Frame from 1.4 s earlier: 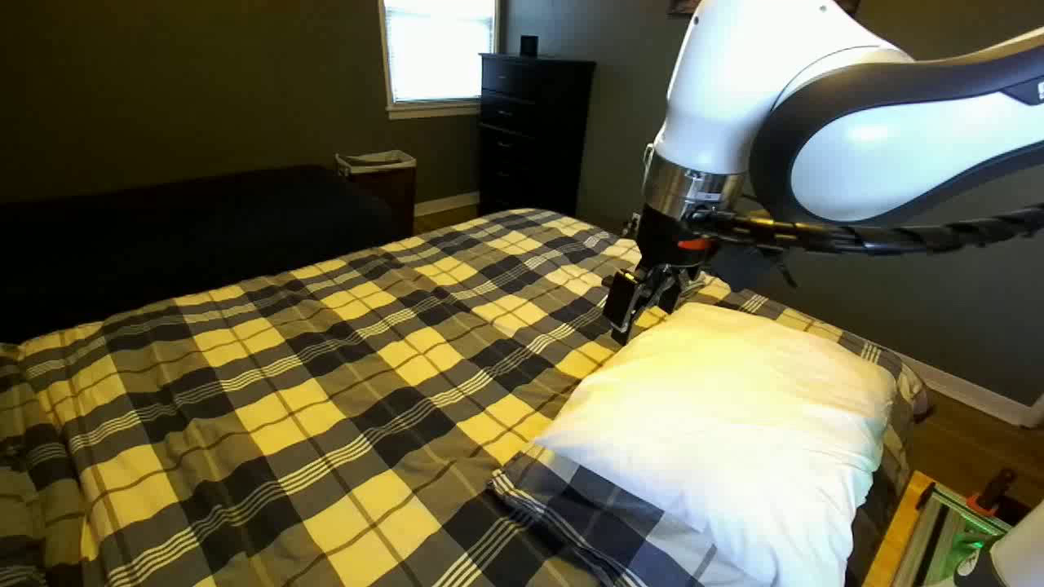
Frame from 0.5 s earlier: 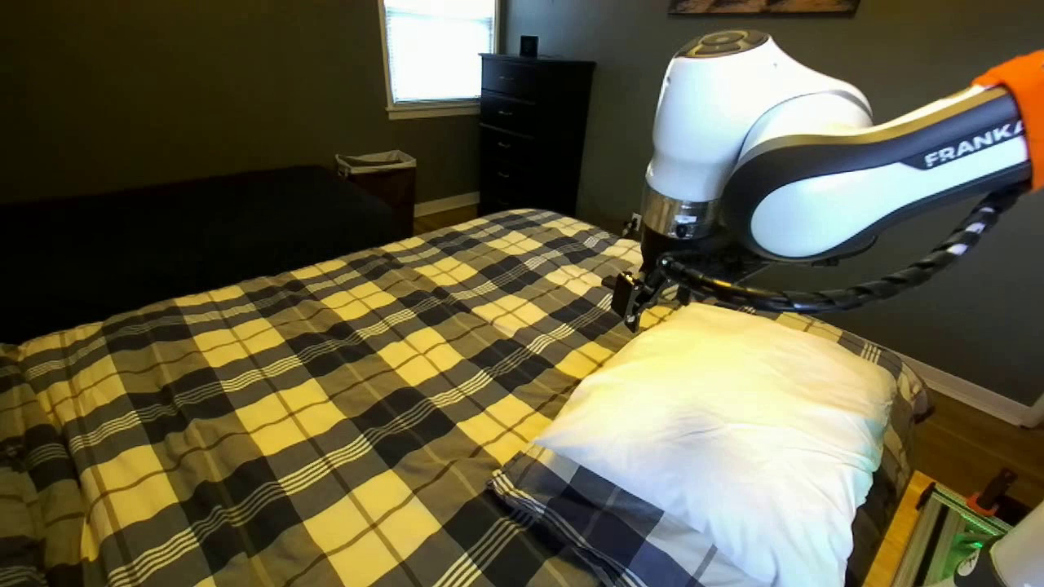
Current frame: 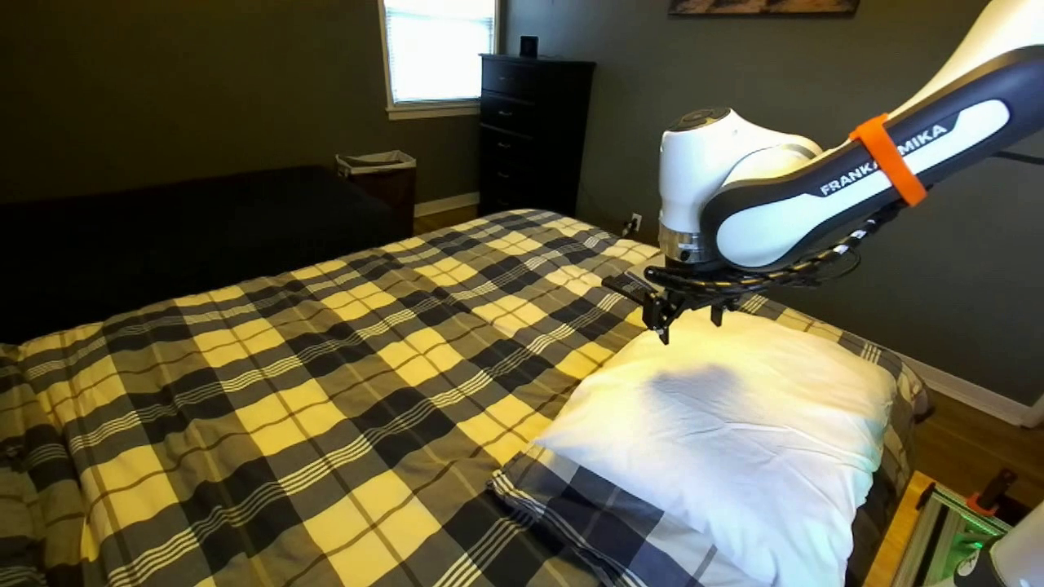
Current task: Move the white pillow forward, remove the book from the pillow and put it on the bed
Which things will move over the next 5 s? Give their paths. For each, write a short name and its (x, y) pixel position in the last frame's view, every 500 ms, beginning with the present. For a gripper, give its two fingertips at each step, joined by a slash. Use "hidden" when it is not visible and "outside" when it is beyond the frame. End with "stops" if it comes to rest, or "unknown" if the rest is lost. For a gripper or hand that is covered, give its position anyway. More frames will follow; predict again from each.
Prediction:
white pillow: (739, 424) (739, 426) (739, 428) (740, 430) (742, 428) (744, 417) (744, 393) (735, 352) (713, 307) (694, 283) (657, 269)
gripper: (714, 322)/(666, 339) (741, 333)/(692, 337) (730, 371)/(681, 368) (717, 380)/(687, 378) (708, 374)/(706, 374) (731, 348)/(731, 348) (756, 304)/(756, 304) (769, 262)/(769, 262) (760, 212)/(760, 212) (728, 188)/(728, 188) (699, 180)/(699, 180)

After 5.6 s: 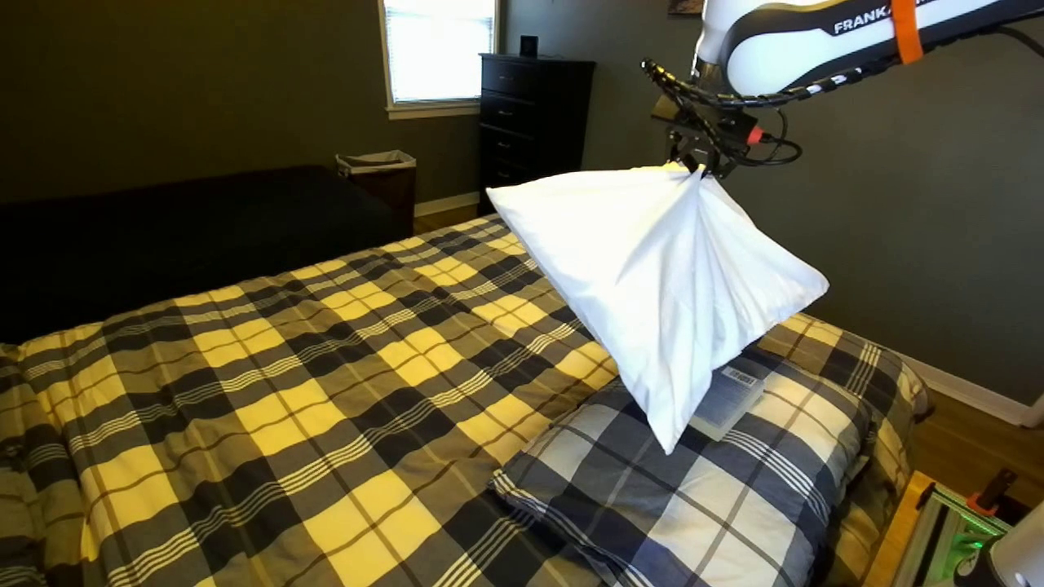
white pillow: (656, 277) (642, 288) (613, 280) (586, 285) (561, 285) (564, 297) (566, 303) (559, 290) (547, 300) (543, 349) (543, 349)
gripper: (698, 183)/(698, 183) (681, 201)/(681, 201) (651, 194)/(651, 194) (620, 206)/(620, 206) (599, 211)/(599, 211) (590, 227)/(590, 227) (586, 234)/(586, 234) (583, 222)/(583, 222) (581, 222)/(578, 221) (605, 216)/(584, 206) (644, 216)/(605, 207)

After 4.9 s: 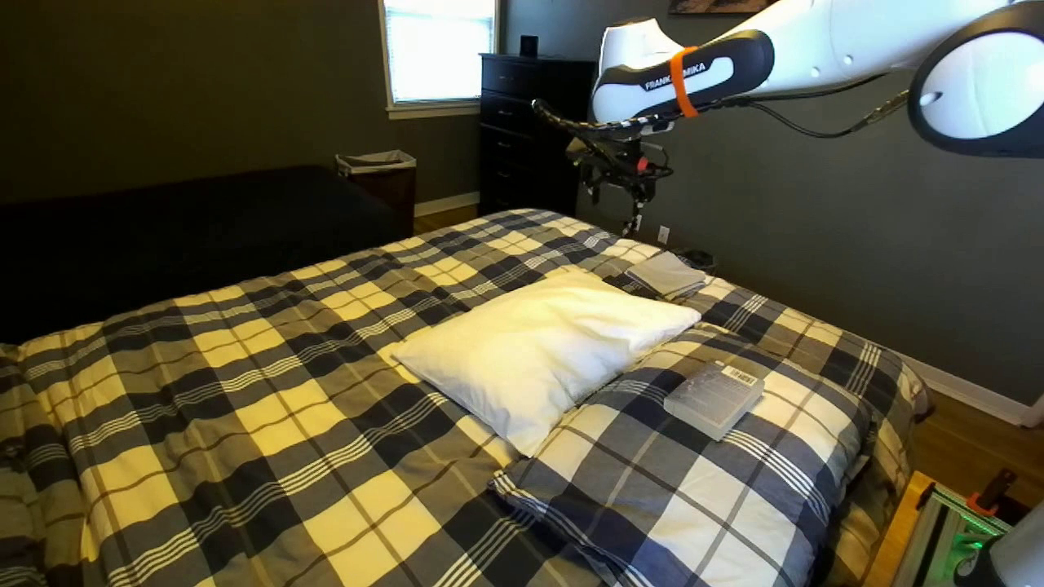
gripper: (636, 214)/(599, 204) (665, 232)/(621, 226) (695, 260)/(647, 259) (715, 296)/(667, 299) (718, 304)/(670, 309) (722, 322)/(673, 328) (726, 357)/(678, 364) (722, 383)/(674, 391) (712, 386)/(665, 394) (716, 390)/(671, 401) (715, 393)/(683, 404)

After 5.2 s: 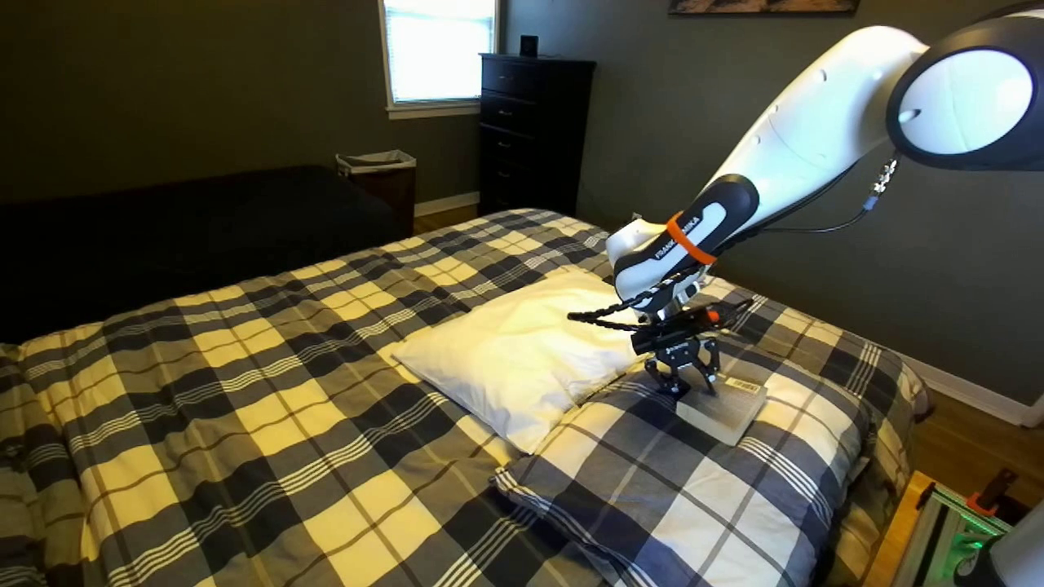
gray book-like case: (721, 406) (729, 401) (738, 368) (749, 331) (753, 319) (761, 313) (768, 307) (777, 303) (788, 303) (799, 303) (795, 314)
gripper: (712, 391)/(689, 399) (717, 383)/(700, 388) (729, 344)/(714, 347) (746, 313)/(731, 314) (755, 296)/(740, 296) (776, 284)/(762, 283) (775, 283)/(761, 283) (778, 276)/(764, 275) (793, 271)/(779, 271) (802, 280)/(790, 279) (802, 289)/(791, 289)

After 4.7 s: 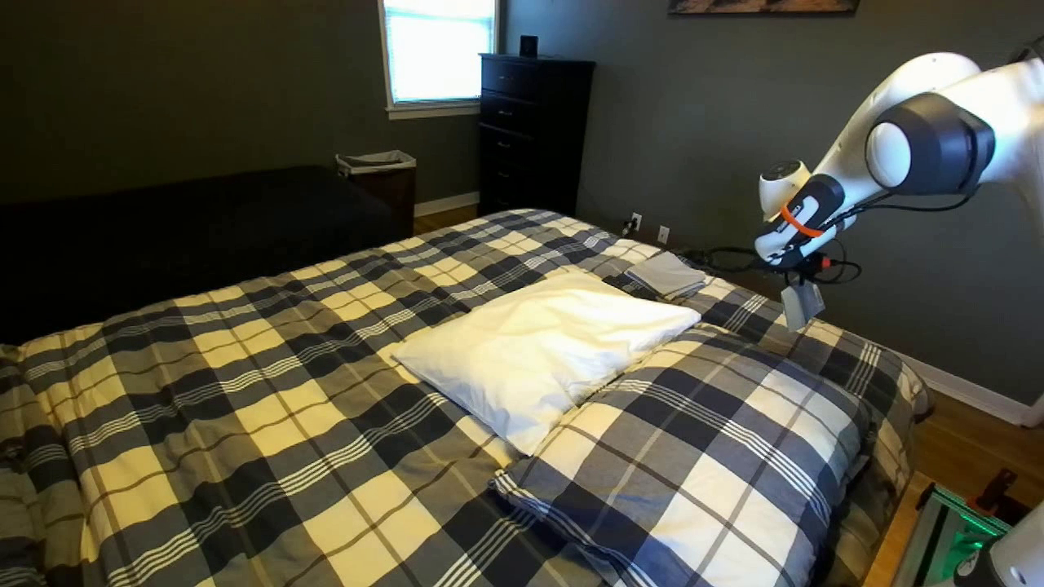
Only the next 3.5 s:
gray book-like case: (803, 303) (792, 319) (781, 335) stops
gripper: (803, 281)/(791, 281) (800, 294)/(789, 294) (796, 303)/(780, 302) (811, 285)/(774, 285) (828, 260)/(784, 262) (823, 265)/(776, 268) stops

